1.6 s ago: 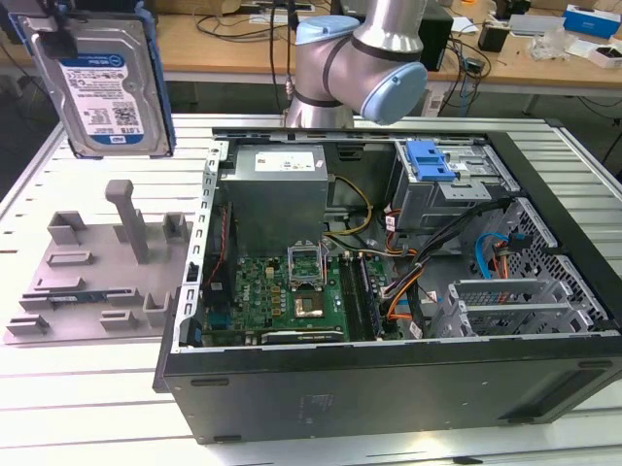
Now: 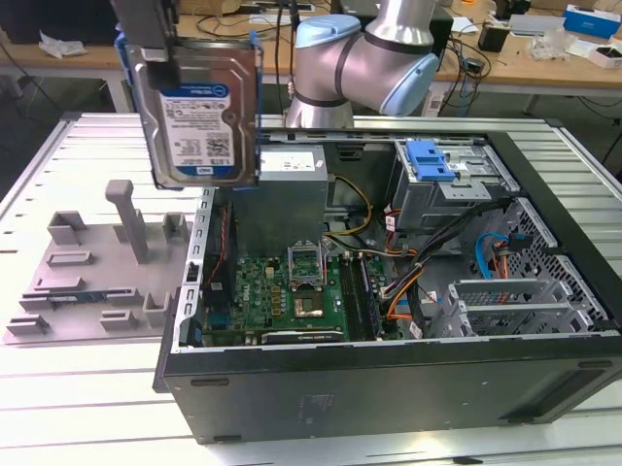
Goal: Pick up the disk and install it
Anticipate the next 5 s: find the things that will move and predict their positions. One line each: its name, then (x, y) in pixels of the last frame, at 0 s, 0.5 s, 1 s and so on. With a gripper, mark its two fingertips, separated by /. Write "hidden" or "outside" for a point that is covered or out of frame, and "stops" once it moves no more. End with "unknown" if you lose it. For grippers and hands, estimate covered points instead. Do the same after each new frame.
hard disk in blue caddy: (196, 113) (229, 122) (262, 131) (295, 141) (324, 150) (351, 160) (370, 168) (388, 175) (405, 182) (408, 184) (409, 185)
gripper: (168, 70)/(163, 85) (200, 79)/(198, 95) (233, 88)/(233, 105) (265, 97)/(267, 114) (296, 108)/(300, 125) (320, 116)/(325, 135) (336, 125)/(342, 143) (365, 134)/(372, 154) (379, 141)/(388, 161) stops

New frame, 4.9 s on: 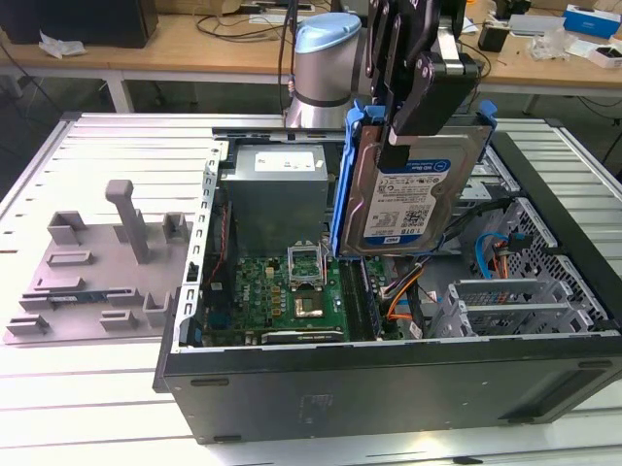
hard disk in blue caddy: (408, 184) (413, 187) (417, 189) (422, 192) (427, 193) (445, 198) (472, 204) (491, 207) (509, 210) (528, 214) (546, 217)
gripper: (380, 141)/(388, 161) (380, 141)/(388, 161) (380, 141)/(387, 162) (390, 147)/(397, 168) (390, 148)/(397, 168) (411, 155)/(419, 177) (446, 160)/(457, 182) (477, 167)/(490, 189) (503, 169)/(517, 192) (535, 172)/(551, 195) (546, 173)/(563, 196)

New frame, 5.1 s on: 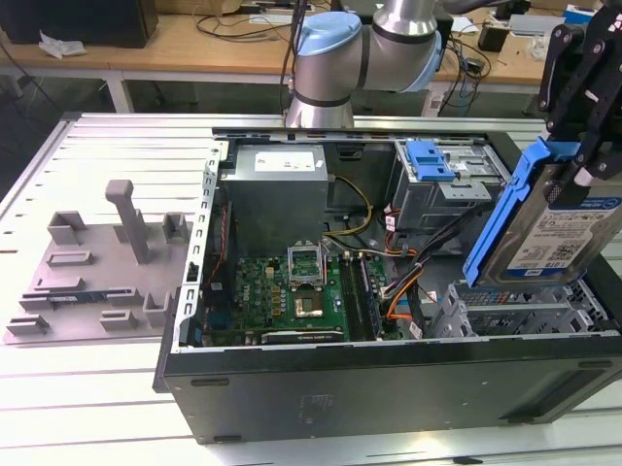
hard disk in blue caddy: (550, 217) (548, 219) (545, 221) (543, 224) (543, 227) (544, 229) (543, 232) (541, 237) (538, 242) (533, 251) (528, 260)
gripper: (546, 173)/(563, 196) (544, 174)/(562, 197) (540, 176)/(557, 199) (537, 181)/(554, 204) (537, 184)/(553, 207) (539, 186)/(555, 209) (538, 189)/(554, 213) (535, 194)/(551, 217) (531, 201)/(546, 224) (525, 211)/(539, 235) (519, 224)/(533, 247)

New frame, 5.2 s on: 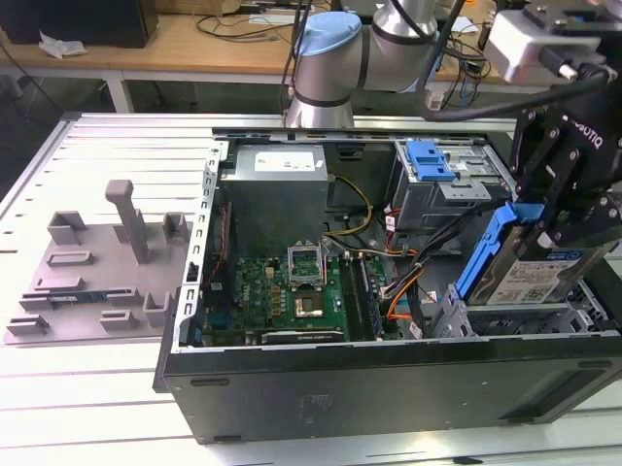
hard disk in blue caddy: (526, 264) (503, 303) (494, 318) stops
gripper: (516, 230)/(530, 254) (511, 241)/(524, 264) (508, 235)/(527, 270) (508, 235)/(527, 270) (508, 235)/(527, 270) (508, 235)/(527, 270) (499, 221)/(518, 251) (503, 230)/(526, 256) (506, 228)/(530, 251) (511, 231)/(537, 252) (508, 234)/(532, 253)

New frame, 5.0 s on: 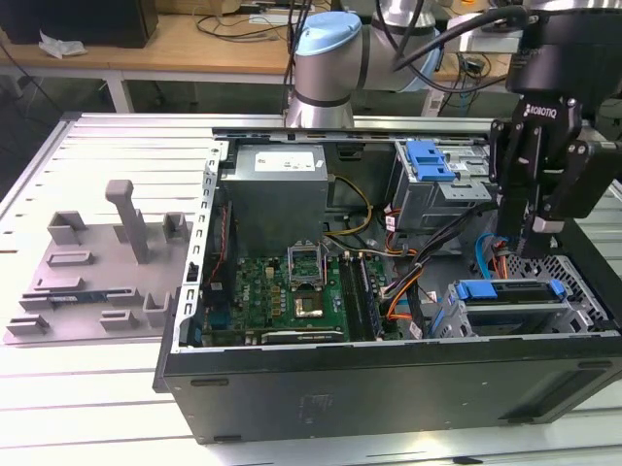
gripper: (508, 234)/(532, 253) (504, 225)/(526, 238) (529, 227)/(553, 240) (532, 216)/(556, 226) (524, 211)/(546, 221) (522, 215)/(544, 225) (520, 217)/(541, 228) (519, 221)/(535, 230) (521, 225)/(531, 231) (520, 229)/(530, 235) (518, 230)/(527, 236)

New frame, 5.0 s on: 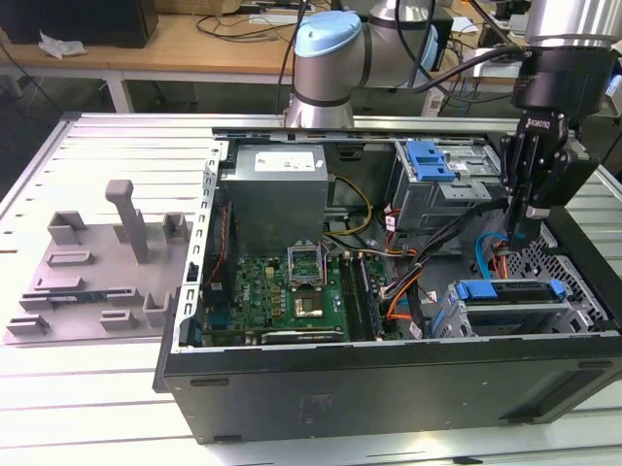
gripper: (518, 230)/(527, 236) (518, 230)/(527, 237) (518, 231)/(527, 237) (521, 234)/(525, 236) (521, 235)/(524, 237) (521, 235)/(524, 237) (524, 240)/(527, 243) (529, 242)/(532, 245) stops

